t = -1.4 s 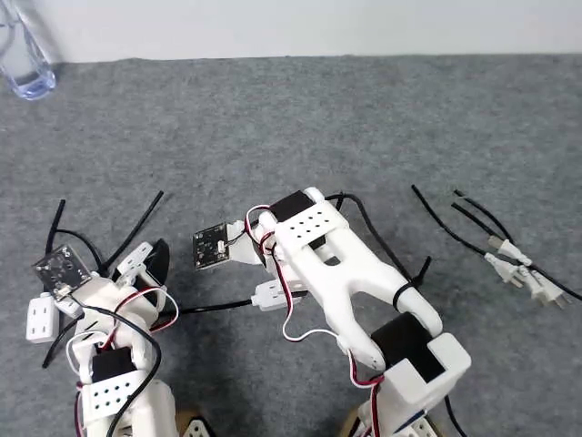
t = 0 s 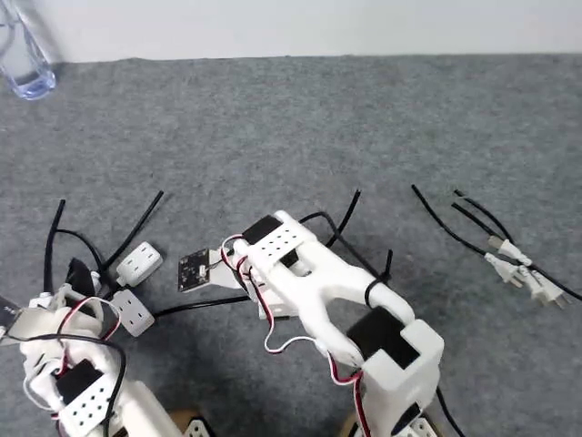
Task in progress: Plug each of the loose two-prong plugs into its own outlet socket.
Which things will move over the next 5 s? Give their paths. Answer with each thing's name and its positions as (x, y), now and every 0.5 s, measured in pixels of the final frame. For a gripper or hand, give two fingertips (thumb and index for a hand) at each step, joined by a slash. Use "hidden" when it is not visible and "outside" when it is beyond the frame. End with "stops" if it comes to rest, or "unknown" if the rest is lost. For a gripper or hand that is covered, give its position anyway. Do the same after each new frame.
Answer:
white outlet socket with black cord: (279, 296) (298, 244) (317, 192) (332, 151) (348, 136) (337, 163) (333, 177) (333, 178) (331, 179) (322, 171) (313, 155)
white two-prong plug with black cord: (306, 275) (323, 233) (340, 192) (354, 159) (363, 155) (360, 171) (358, 181) (357, 182) (355, 183) (347, 174) (336, 158)
left gripper: (66, 284)/(75, 259) (72, 280)/(84, 258) (78, 276)/(93, 257) (83, 273)/(100, 256) stops
right gripper: (308, 286)/(300, 268) (322, 243)/(322, 226) (336, 200)/(343, 184) (348, 167)/(361, 152) (356, 164)/(369, 149) (354, 178)/(367, 163) (381, 209)/(396, 191) (364, 202)/(378, 182) (354, 194)/(366, 176) (345, 182)/(355, 164) (335, 168)/(346, 149)
human hand: outside outside outside (332, 435)/(319, 412) outside outside outside outside outside outside (391, 435)/(378, 428)

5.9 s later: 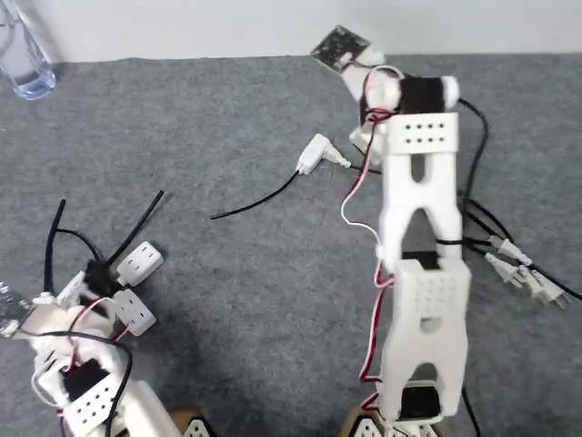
white outlet socket with black cord: (139, 264) (139, 264) (139, 264) (139, 264) (139, 264) (139, 264) (139, 264) (139, 264) (136, 262) (135, 261) (158, 259)
left gripper: (81, 272)/(94, 259) (77, 278)/(91, 260) (85, 270)/(100, 254) (64, 279)/(75, 266) (40, 269)/(62, 273) (93, 254)/(118, 286) (130, 252)/(149, 291) (132, 249)/(148, 281) (131, 250)/(147, 277) (131, 249)/(145, 273) (154, 247)/(168, 271)
right gripper: (369, 157)/(387, 139) (380, 220)/(398, 202) (384, 279)/(406, 260) (379, 293)/(409, 270) (374, 294)/(406, 269) (372, 294)/(401, 267) stops

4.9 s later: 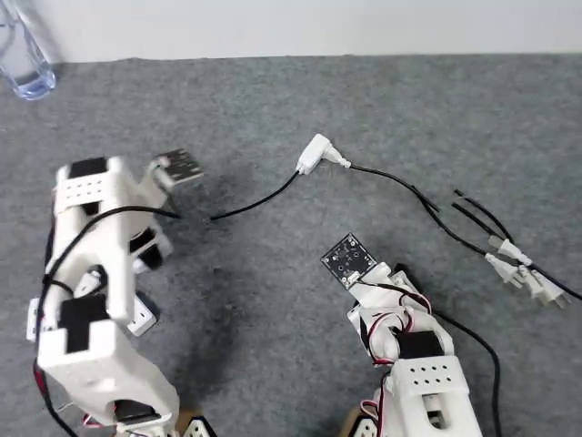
white outlet socket with black cord: (145, 256) (210, 273) (248, 290) (266, 305) (270, 312) stops
left gripper: (141, 243)/(156, 267) (207, 261)/(214, 288) (245, 277)/(249, 306) (263, 292)/(268, 320) (266, 296)/(277, 336) (271, 255)/(288, 286) (194, 162)/(226, 166) (148, 224)/(176, 226) (148, 257)/(171, 258) (155, 272)/(177, 272) (162, 287)/(182, 285)
right gripper: (372, 294)/(401, 266) (382, 289)/(397, 270) (405, 280)/(415, 265) (415, 276)/(426, 260) (416, 276)/(428, 260) (416, 276)/(427, 260) (416, 276)/(427, 260) (417, 279)/(430, 263) (437, 278)/(453, 261) (462, 276)/(480, 258) (487, 274)/(507, 255)

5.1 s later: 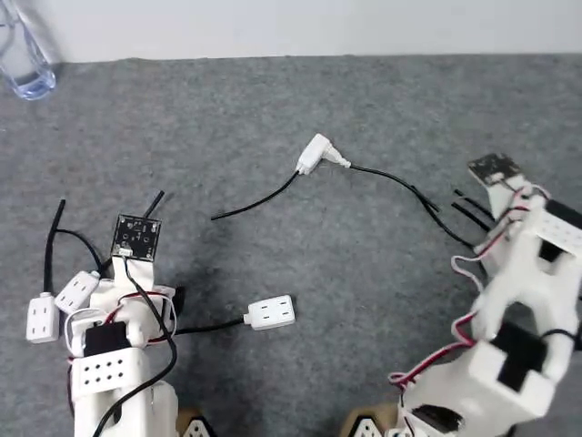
white two-prong plug with black cord: (504, 269) (504, 269) (505, 268) (500, 268) (461, 273) (422, 278) (395, 279) (387, 274) (382, 271) stops
right gripper: (492, 273)/(512, 254) (497, 277)/(515, 257) (499, 275)/(514, 258) (494, 275)/(505, 261) (455, 281)/(466, 266) (416, 286)/(427, 271) (390, 288)/(400, 272) (382, 283)/(392, 267) (377, 280)/(391, 255) (376, 285)/(395, 234) (378, 289)/(387, 244)

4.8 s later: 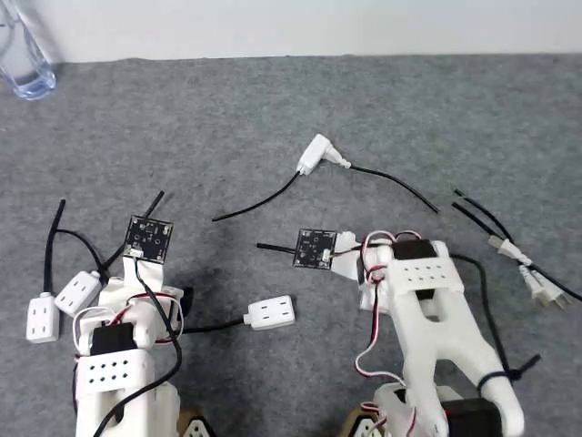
white two-prong plug with black cord: (381, 270) (381, 270) (381, 269) (380, 266) (379, 267) (378, 257) (373, 260) (363, 263) (356, 264) (357, 270) (357, 272)
right gripper: (376, 291)/(387, 244) (380, 285)/(387, 245) (382, 280)/(386, 248) (381, 276)/(383, 255) (379, 276)/(381, 257) (373, 263)/(384, 250) (365, 262)/(381, 259) (355, 259)/(370, 269) (348, 261)/(366, 269) (345, 265)/(379, 278) (354, 280)/(399, 254)

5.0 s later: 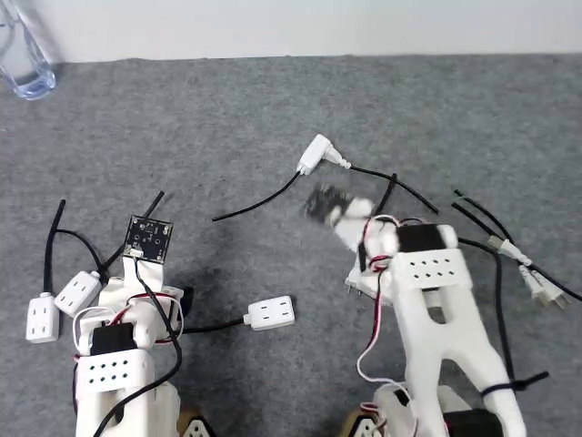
white two-prong plug with black cord: (357, 272) (357, 272) (357, 272) (357, 272) (357, 272) (363, 272) (365, 270) (356, 265) (352, 260) (353, 259) (347, 261)
left gripper: (173, 290)/(192, 290) (172, 290)/(191, 289) (160, 285)/(178, 282) (159, 285)/(177, 282) (159, 285)/(177, 282) (159, 285)/(177, 282) (160, 285)/(178, 283) (164, 287)/(182, 285) stops
right gripper: (354, 280)/(399, 254) (367, 280)/(371, 239) (376, 277)/(341, 234) (377, 269)/(342, 239) (372, 272)/(346, 252) (374, 275)/(354, 258) (373, 276)/(358, 261) (359, 273)/(353, 256) (354, 270)/(352, 251) stops

